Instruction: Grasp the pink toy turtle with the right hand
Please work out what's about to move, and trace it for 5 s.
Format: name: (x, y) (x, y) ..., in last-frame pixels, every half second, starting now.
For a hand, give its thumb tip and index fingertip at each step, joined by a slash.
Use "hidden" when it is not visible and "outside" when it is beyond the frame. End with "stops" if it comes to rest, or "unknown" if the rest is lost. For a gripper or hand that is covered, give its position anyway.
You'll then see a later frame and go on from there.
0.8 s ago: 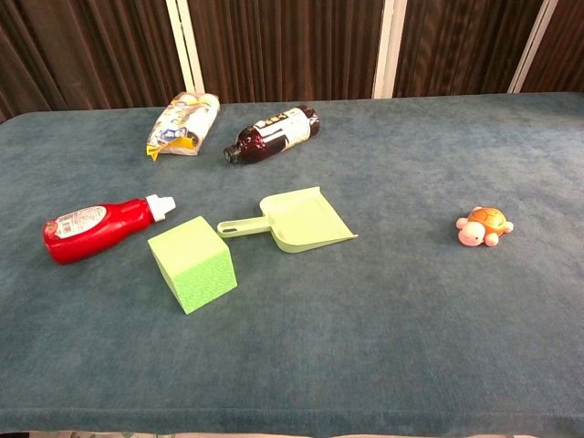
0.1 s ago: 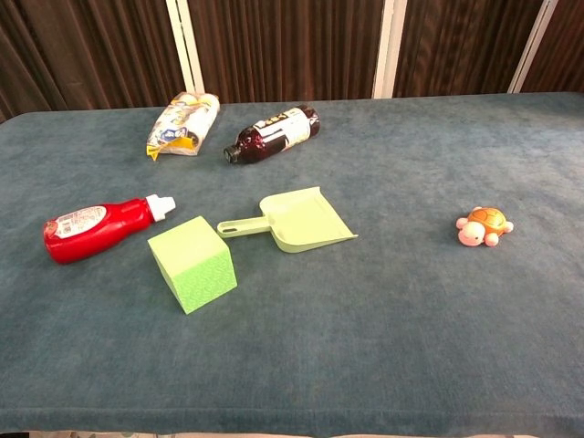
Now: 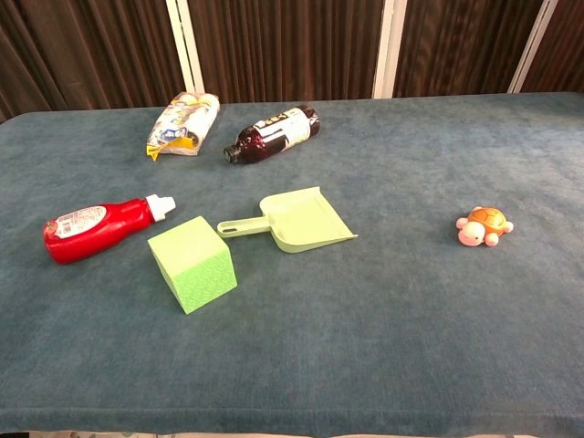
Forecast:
pink toy turtle with orange shell: (484, 226) (484, 226) (484, 226) (484, 227) (490, 223) (506, 233) (502, 237) (500, 237) (515, 229) (525, 224) (524, 226)
right robot hand: outside (543, 241)/(498, 180) (520, 245)/(486, 195) (495, 240)/(477, 210) (491, 232)/(484, 210) (507, 243)/(502, 221) (523, 262)/(487, 203) (515, 263)/(477, 208) (503, 252)/(497, 215) (502, 247)/(511, 218) (522, 240)/(506, 195)

